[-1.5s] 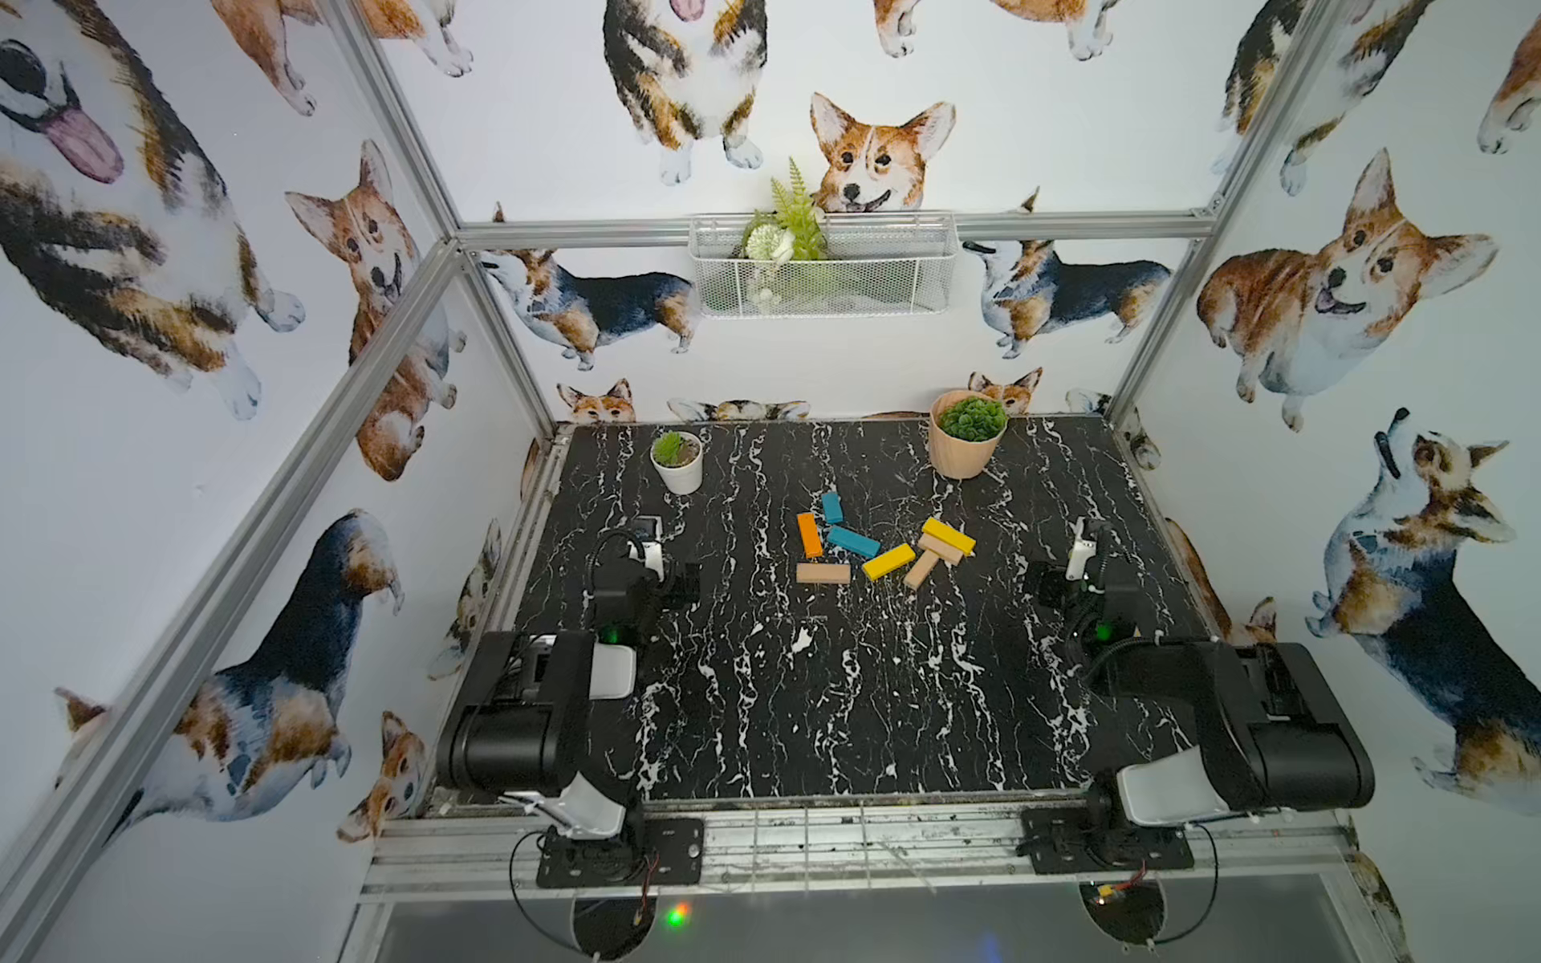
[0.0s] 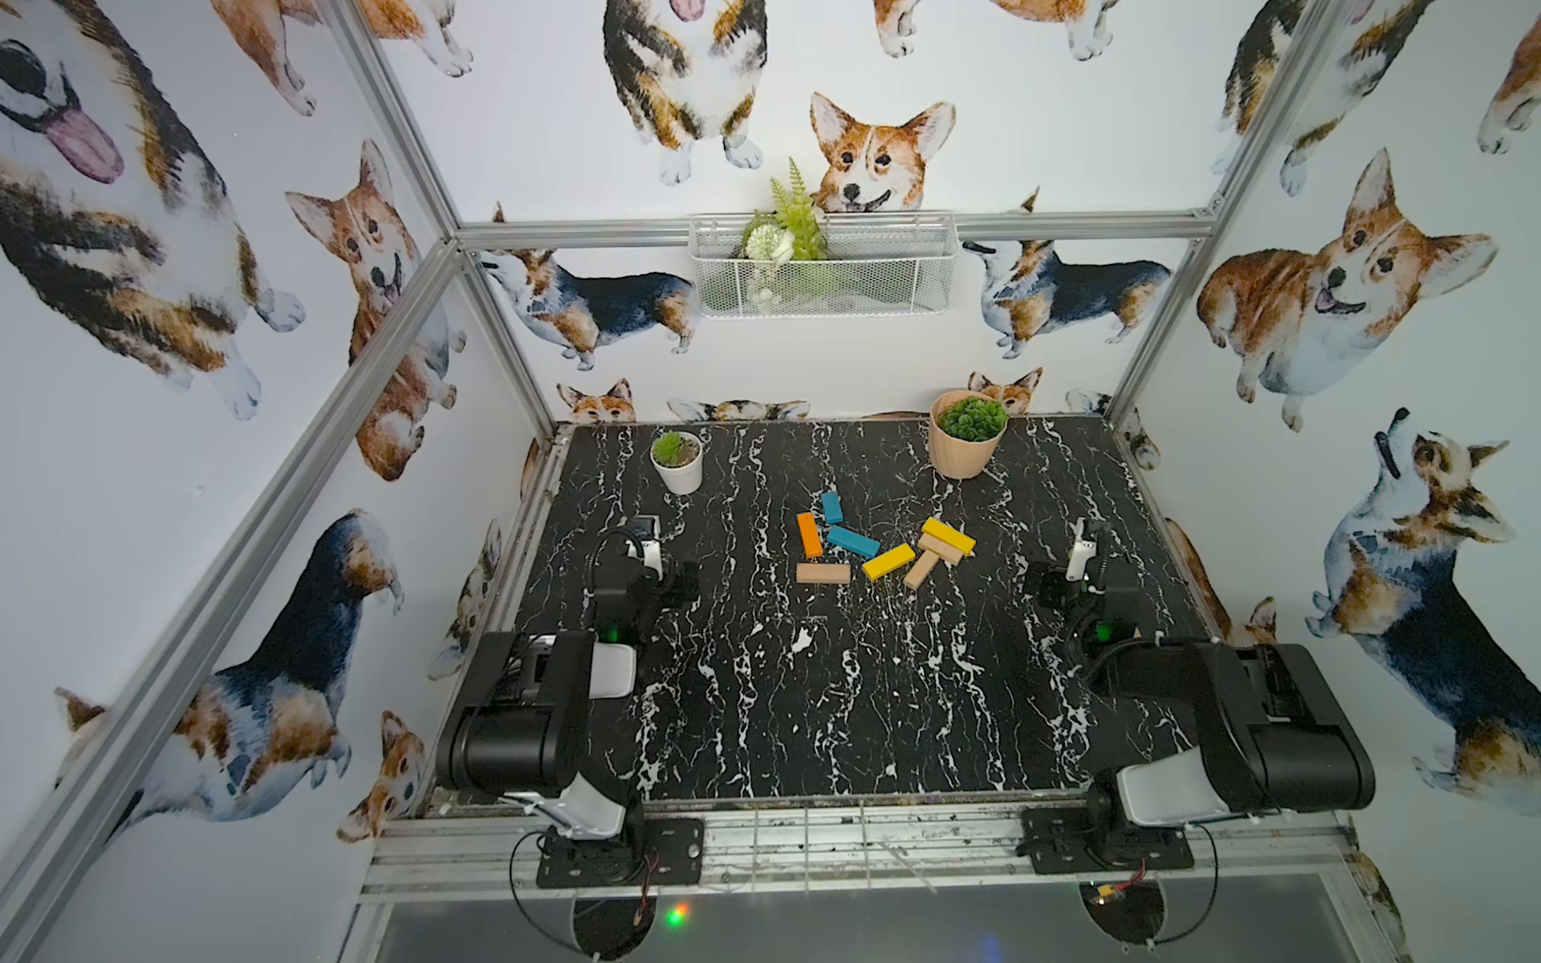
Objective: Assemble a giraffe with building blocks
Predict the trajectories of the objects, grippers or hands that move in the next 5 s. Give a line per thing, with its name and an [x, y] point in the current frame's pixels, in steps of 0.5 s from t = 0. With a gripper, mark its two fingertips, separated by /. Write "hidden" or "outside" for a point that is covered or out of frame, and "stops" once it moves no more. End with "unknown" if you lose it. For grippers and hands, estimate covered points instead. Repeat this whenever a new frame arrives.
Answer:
left gripper: [674, 568]/[696, 568] [705, 538]/[729, 541] [736, 507]/[761, 513] [773, 505]/[800, 513] [813, 509]/[840, 519] stops
right gripper: [1028, 585]/[1033, 563] [1050, 578]/[1057, 557] [1072, 572]/[1081, 550] [1036, 575]/[1044, 550] [985, 581]/[991, 551] [960, 571]/[963, 540] [942, 562]/[945, 531] stops

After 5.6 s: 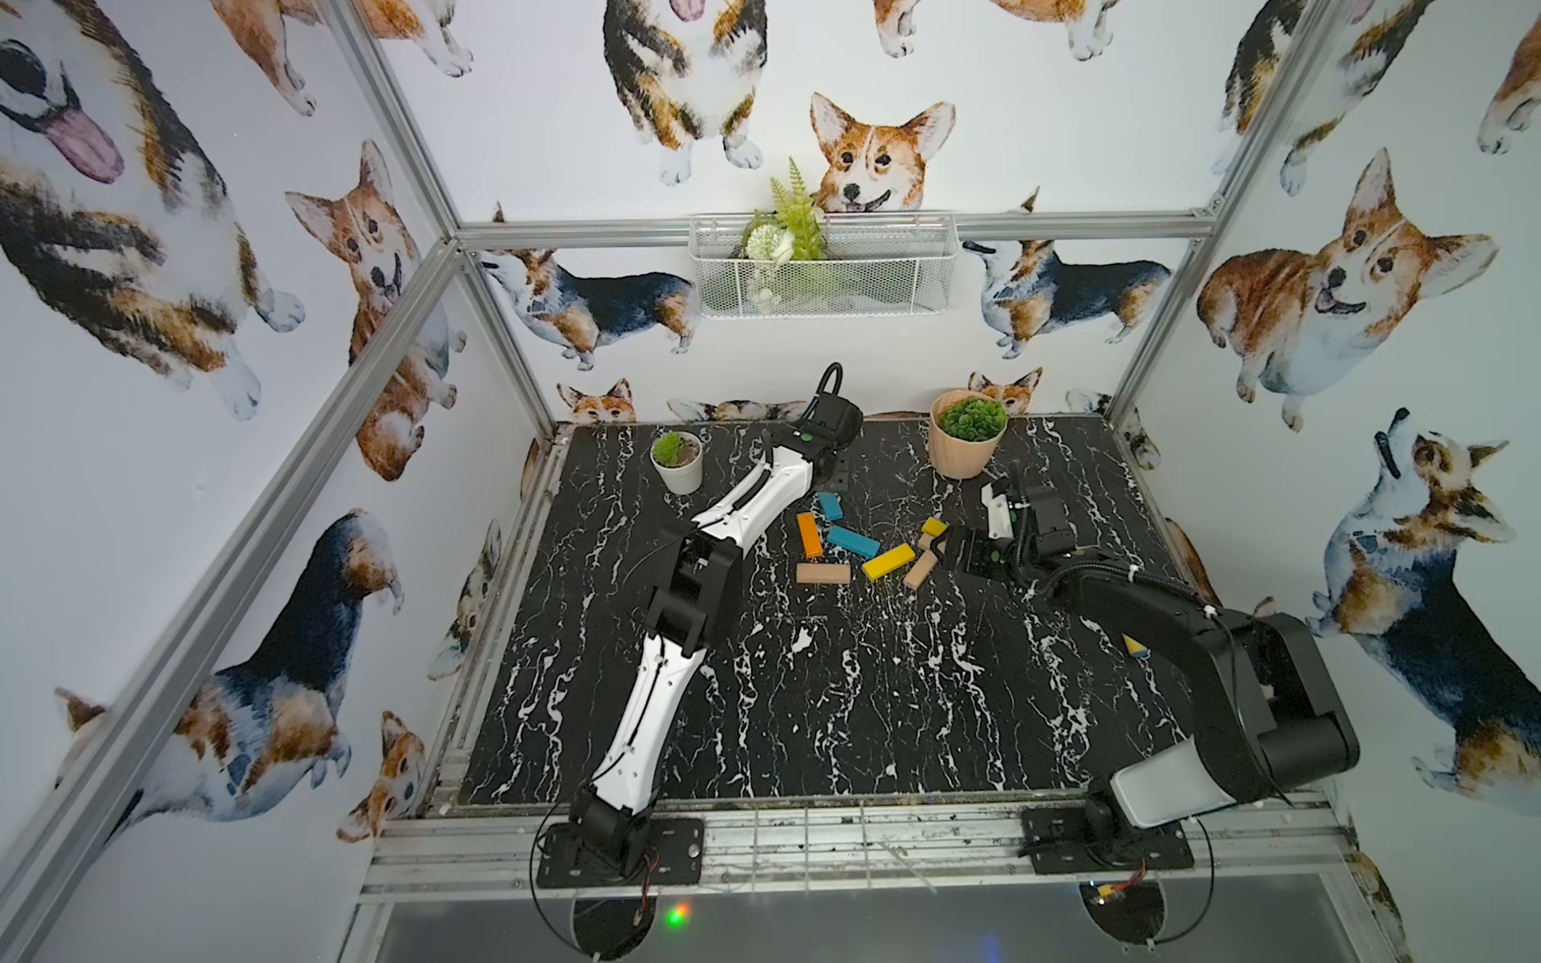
short teal block: [831, 508] hidden hidden hidden hidden hidden [773, 496] [764, 499] stops
left gripper: [816, 484]/[845, 491] [818, 500]/[843, 507] [819, 506]/[840, 513] [813, 498]/[835, 505] [800, 490]/[820, 497] [778, 491]/[795, 501] [756, 492]/[770, 507] [754, 479]/[770, 496] [750, 471]/[772, 487] [720, 527]/[741, 542] [707, 559]/[726, 577]
right gripper: [949, 563]/[951, 532] [949, 565]/[951, 534] [944, 566]/[948, 534] [941, 566]/[946, 534] [941, 566]/[946, 534] [932, 567]/[938, 536] [912, 566]/[919, 536] [894, 560]/[901, 531] [866, 550]/[872, 522] [816, 545]/[831, 524] [798, 547]/[827, 534]

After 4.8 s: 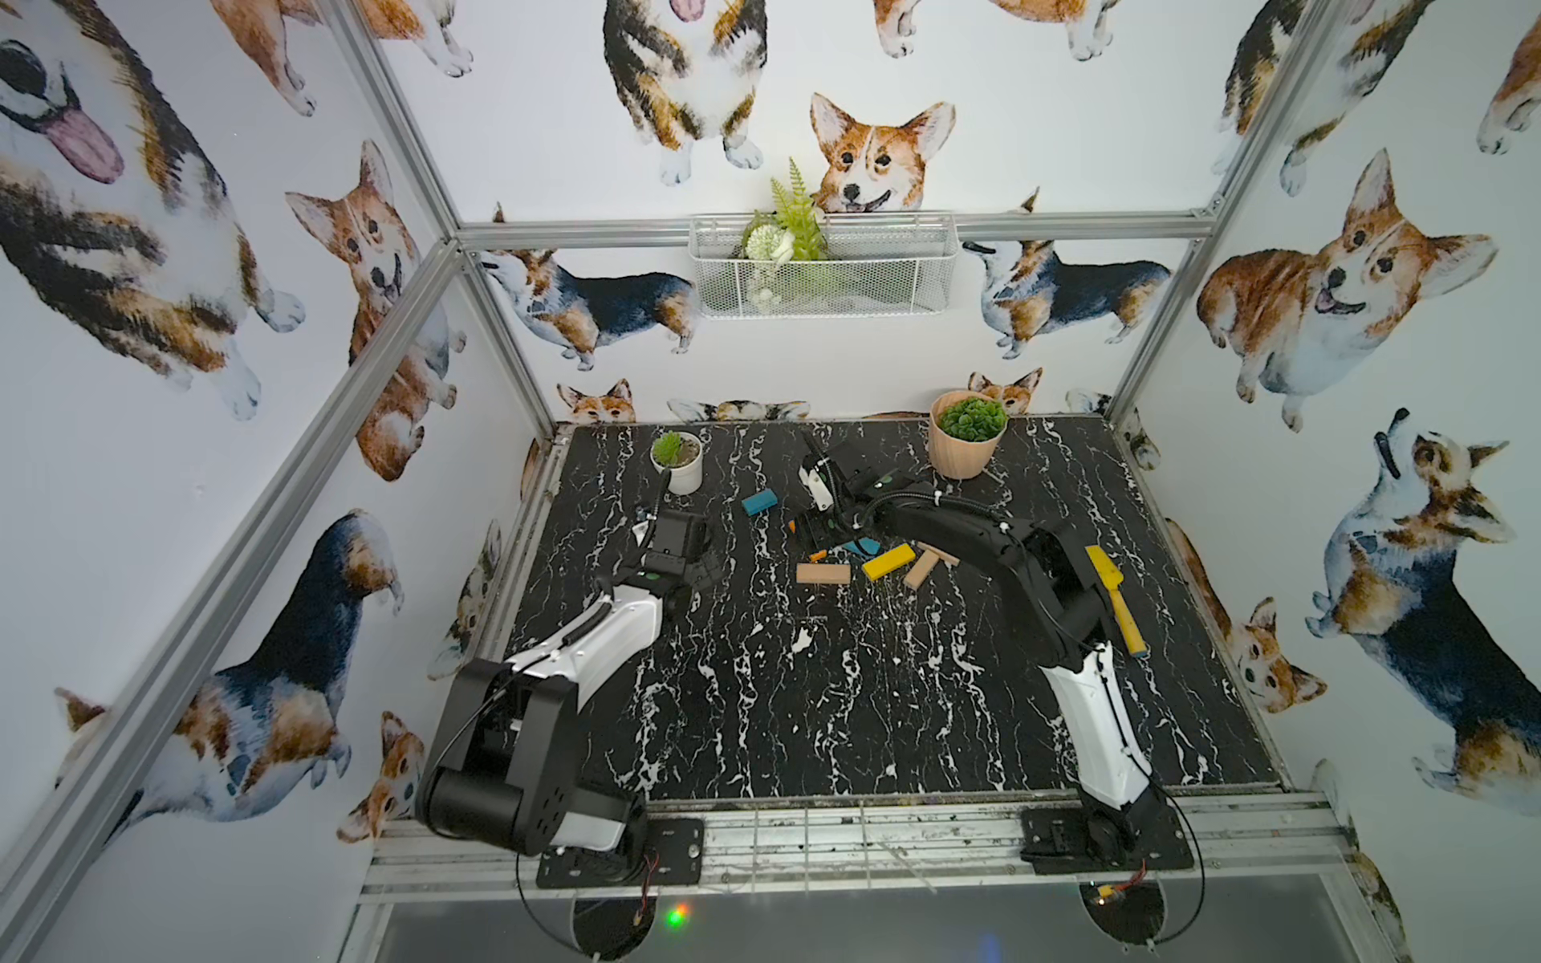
orange block: [807, 537] [807, 537] hidden [799, 527] hidden hidden hidden hidden [781, 503] stops
right gripper: [799, 547]/[826, 534] [797, 547]/[828, 534] [799, 544]/[826, 534] [793, 537]/[815, 530] [788, 523]/[809, 518] [784, 520]/[806, 516] [781, 518]/[803, 513] stops

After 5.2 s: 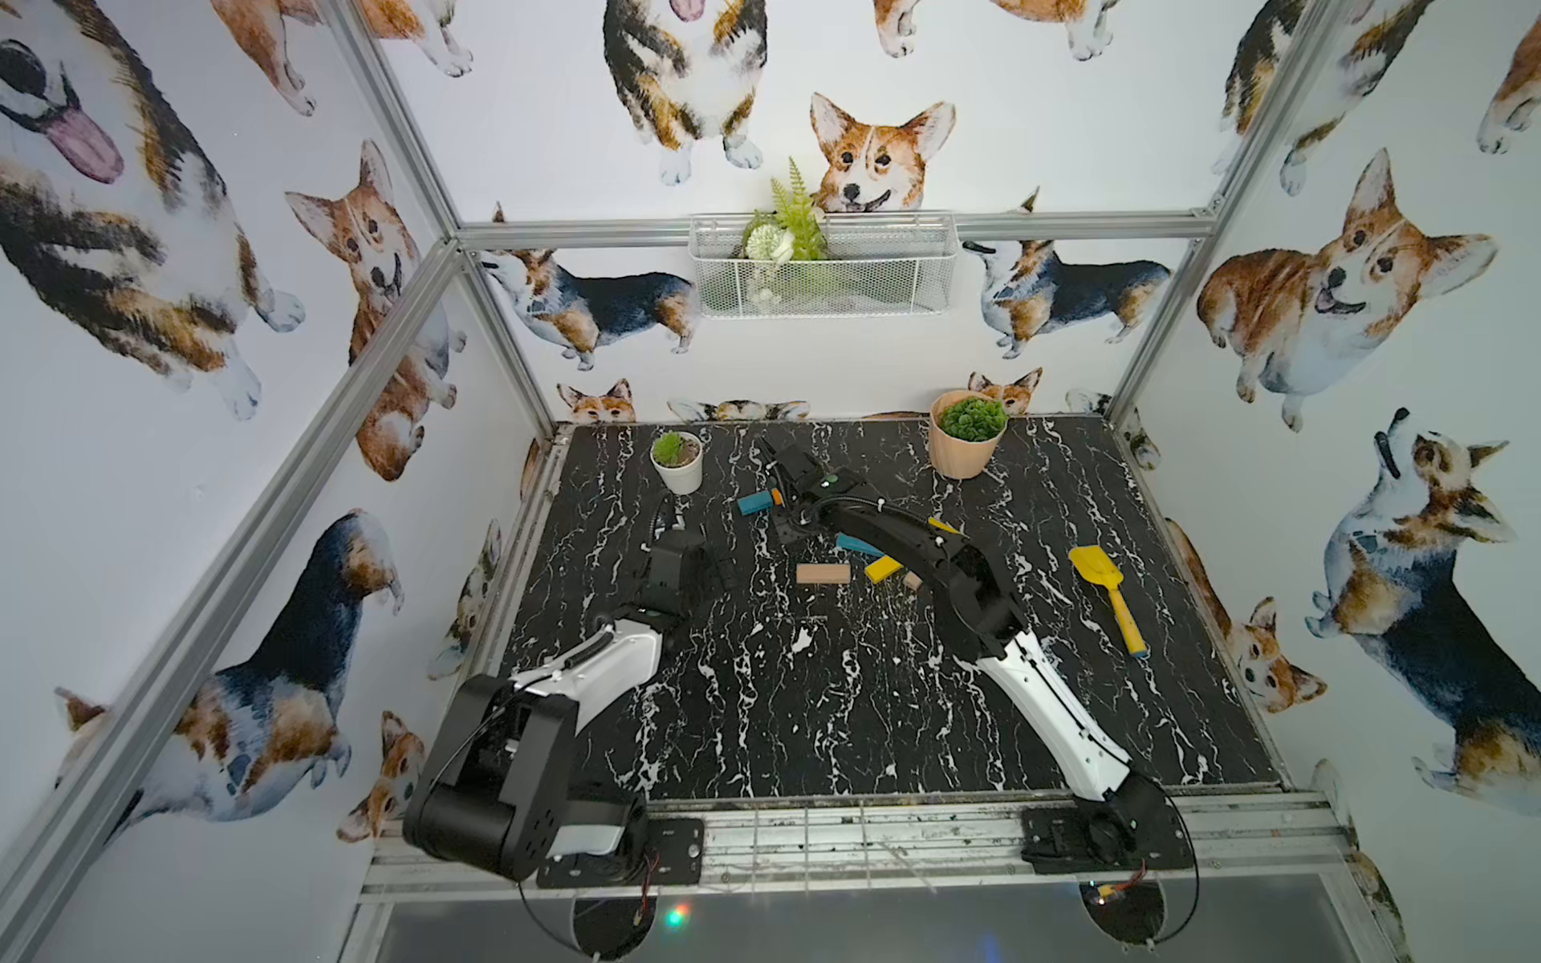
right gripper: [773, 513]/[795, 508] [773, 513]/[795, 508] [772, 514]/[797, 508] [779, 516]/[810, 508] [811, 529]/[841, 518] [810, 578]/[833, 557] [814, 587]/[832, 562] [810, 579]/[829, 564] [801, 568]/[823, 559] [793, 561]/[816, 555] [788, 558]/[811, 553]

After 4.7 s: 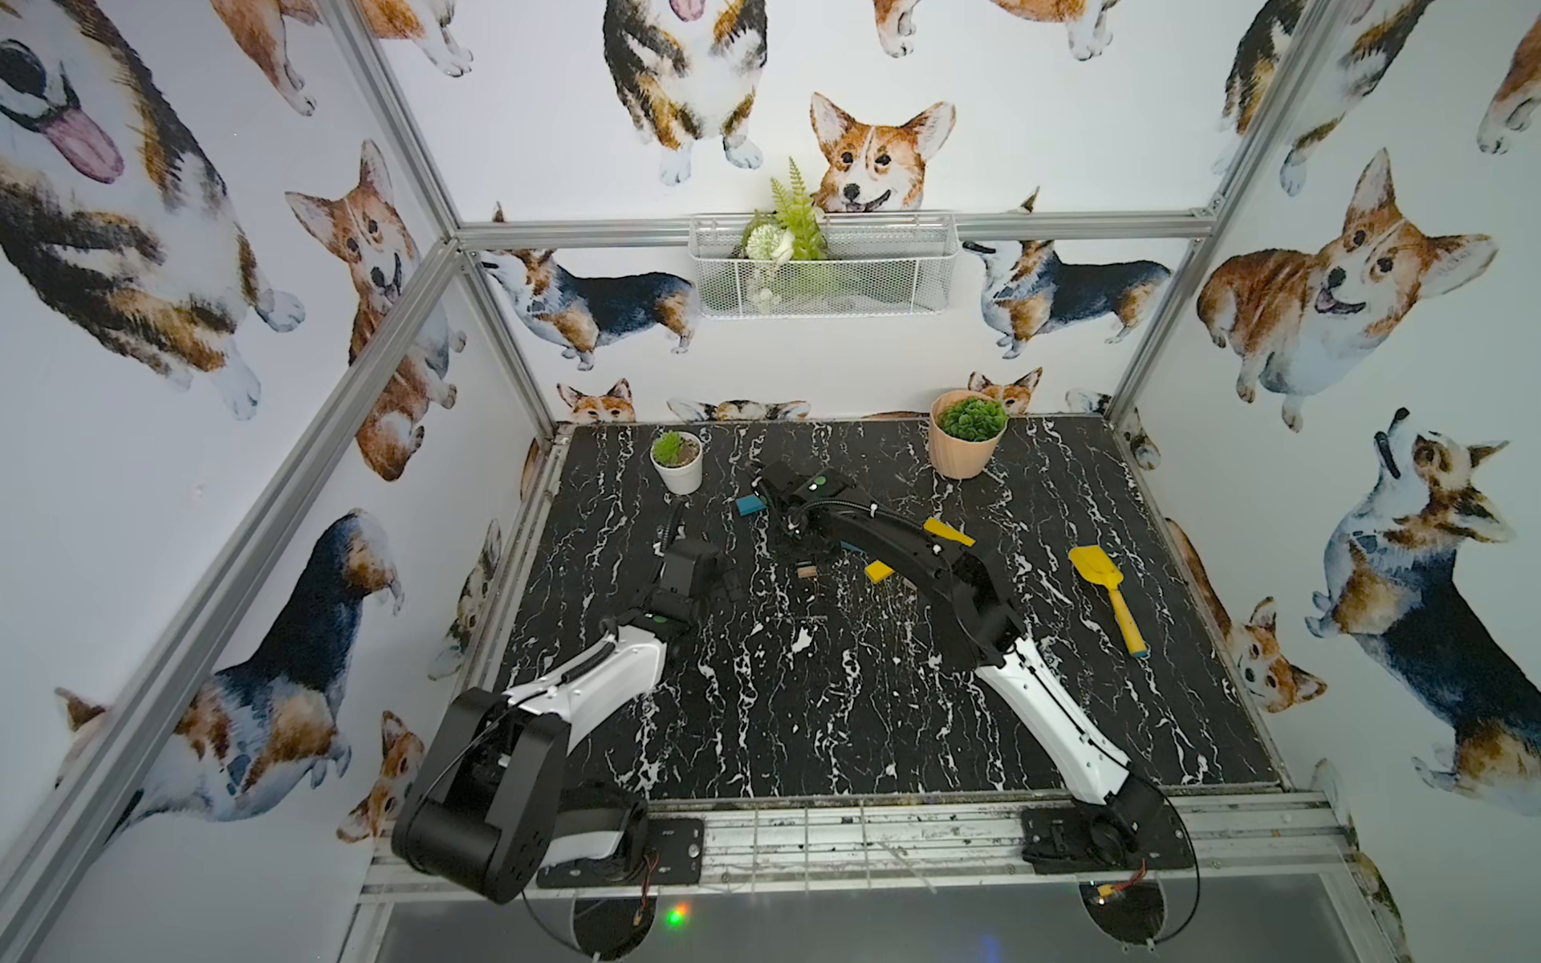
long teal block: [862, 544] hidden hidden hidden [862, 544] [862, 544] hidden hidden [856, 554] [832, 575] [811, 595]
left gripper: [715, 568]/[732, 590] [715, 568]/[732, 590] [714, 568]/[731, 590] [713, 568]/[730, 590] [713, 575]/[730, 597] [800, 587]/[813, 613] [817, 587]/[829, 614] [795, 577]/[808, 604] [744, 572]/[760, 597] [731, 579]/[748, 603] [732, 580]/[749, 604]
right gripper: [790, 559]/[814, 554] [787, 557]/[809, 552] [784, 555]/[807, 550] [783, 554]/[807, 549] [796, 527]/[827, 520] [862, 525]/[891, 513] [858, 545]/[883, 526] [852, 557]/[873, 538] [846, 559]/[866, 547] [822, 578]/[844, 571] [800, 595]/[823, 590]

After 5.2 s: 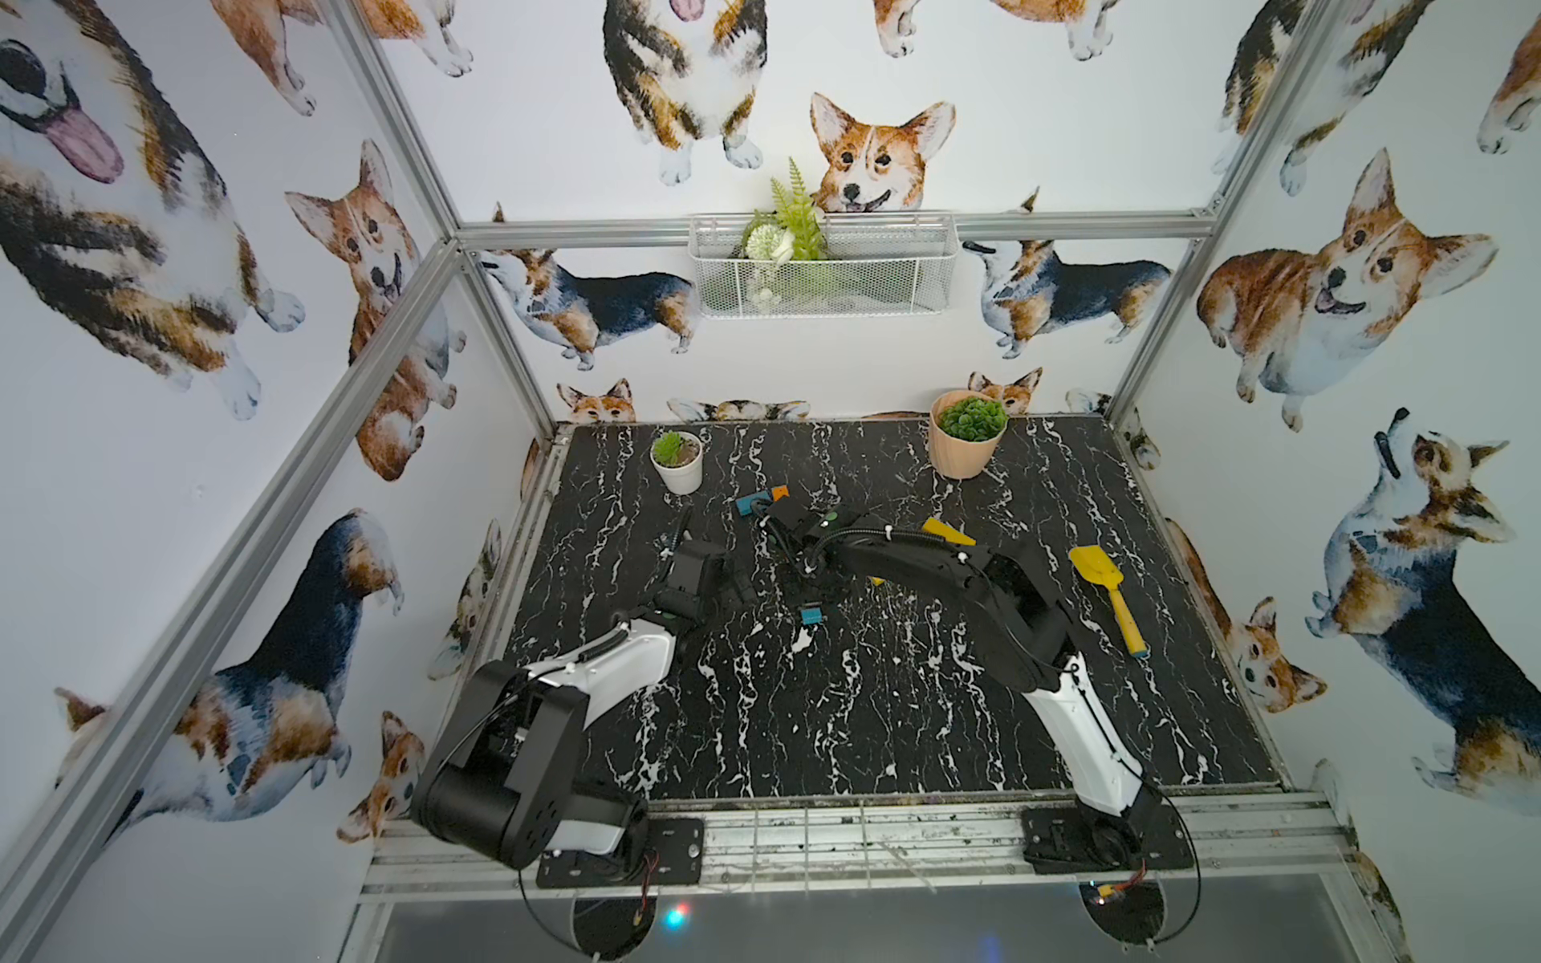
left gripper: [732, 580]/[749, 604] [732, 580]/[749, 604] [732, 580]/[749, 604] [732, 580]/[749, 604] [734, 560]/[751, 585] [738, 531]/[755, 556] [742, 502]/[759, 528] [751, 484]/[761, 508] [762, 482]/[772, 506] [770, 481]/[779, 502] [775, 479]/[783, 498]
right gripper: [795, 597]/[819, 592] [792, 595]/[816, 590] [792, 595]/[816, 590] [792, 595]/[816, 590] [815, 590]/[840, 577] [857, 582]/[867, 559] [897, 576]/[894, 542] [910, 590]/[908, 554] stops

